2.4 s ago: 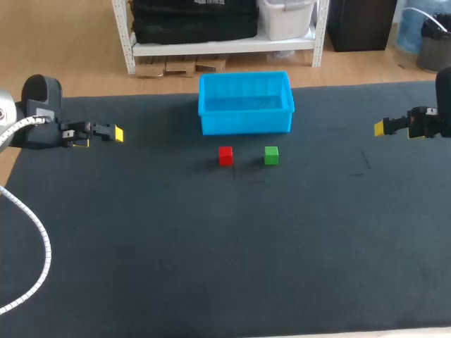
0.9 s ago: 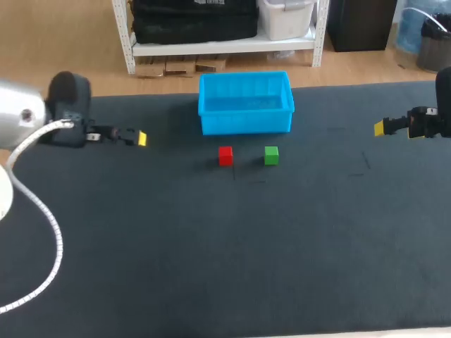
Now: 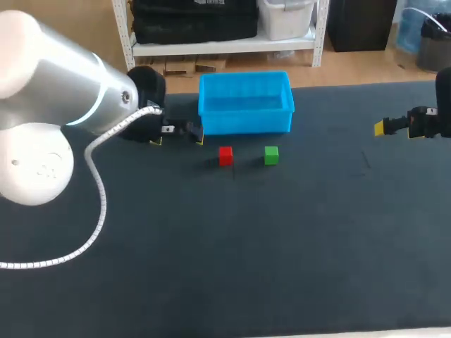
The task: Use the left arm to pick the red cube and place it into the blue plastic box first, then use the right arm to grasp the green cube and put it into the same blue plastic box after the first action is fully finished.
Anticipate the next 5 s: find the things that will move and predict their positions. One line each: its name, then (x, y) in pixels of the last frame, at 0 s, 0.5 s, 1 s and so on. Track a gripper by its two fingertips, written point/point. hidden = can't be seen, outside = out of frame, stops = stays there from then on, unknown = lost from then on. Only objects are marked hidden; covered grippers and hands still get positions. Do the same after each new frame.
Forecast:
red cube: (225, 156) (225, 156) (225, 156) (225, 156) (225, 156) (225, 156) (225, 156) (225, 156) (225, 156) (224, 156) (223, 145)
robot's left gripper: (159, 141)/(198, 141) (158, 140)/(198, 142) (172, 148)/(213, 153) (189, 142)/(230, 145) (196, 140)/(236, 140) (199, 142)/(238, 143) (200, 152)/(237, 150) (202, 154)/(239, 152) (203, 156)/(238, 154) (215, 158)/(228, 157) (216, 149)/(228, 149)

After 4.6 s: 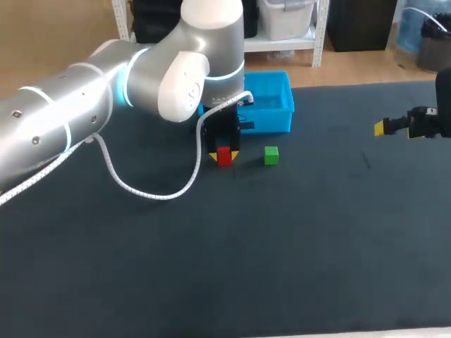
red cube: (224, 156) (223, 142) (215, 120) (216, 118) (225, 98) (224, 87) (223, 93) (222, 98) (221, 97) (222, 98) (218, 114)
robot's left gripper: (216, 158)/(228, 157) (214, 145)/(227, 144) (206, 122)/(220, 121) (207, 121)/(221, 120) (217, 100)/(231, 99) (217, 88)/(230, 87) (213, 93)/(226, 92) (214, 101)/(226, 100) (214, 99)/(226, 98) (215, 99)/(227, 99) (205, 99)/(236, 99)

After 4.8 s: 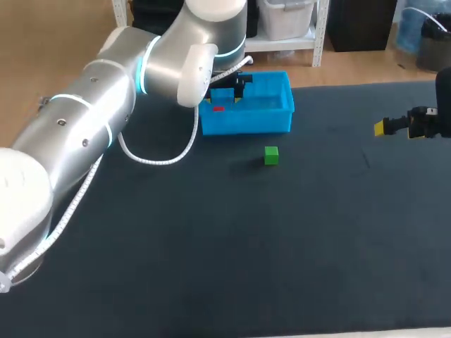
robot's left gripper: (210, 100)/(231, 100) (203, 97)/(238, 97) (197, 88)/(234, 90) (180, 89)/(217, 91) (160, 110)/(198, 111) (145, 136)/(184, 135) (128, 153)/(161, 156) (116, 156)/(147, 159) (124, 151)/(154, 156) (125, 146)/(156, 153) (127, 145)/(157, 152)

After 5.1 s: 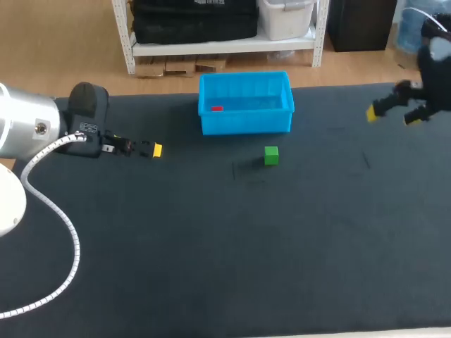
robot's right gripper: (369, 119)/(403, 122) (326, 111)/(363, 113) (313, 115)/(348, 118) (307, 118)/(344, 122) (279, 124)/(315, 127) (261, 132)/(298, 131) (258, 143)/(295, 141) (259, 160)/(296, 157) (262, 156)/(298, 152) (258, 156)/(293, 153) (262, 157)/(289, 155)

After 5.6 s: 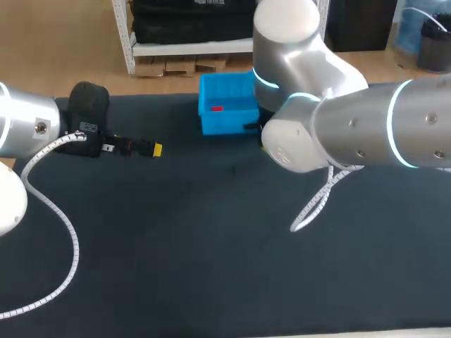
green cube: hidden hidden (278, 109) (280, 99) (277, 89) hidden hidden hidden hidden (260, 111) (260, 111)
robot's right gripper: (269, 152)/(281, 150) (267, 125)/(280, 124) (270, 115)/(283, 113) (273, 100)/(286, 98) (268, 92)/(280, 90) (264, 89)/(275, 88) (261, 93)/(272, 92) (261, 97)/(272, 96) (251, 95)/(279, 93) (244, 86)/(277, 84) (246, 89)/(282, 87)

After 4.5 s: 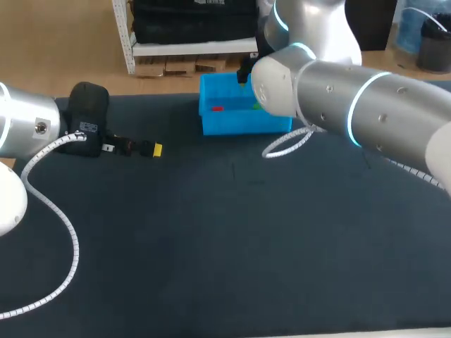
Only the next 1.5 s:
robot's right gripper: (244, 86)/(277, 84) (246, 89)/(282, 87) (254, 106)/(291, 103) (262, 126)/(301, 120)

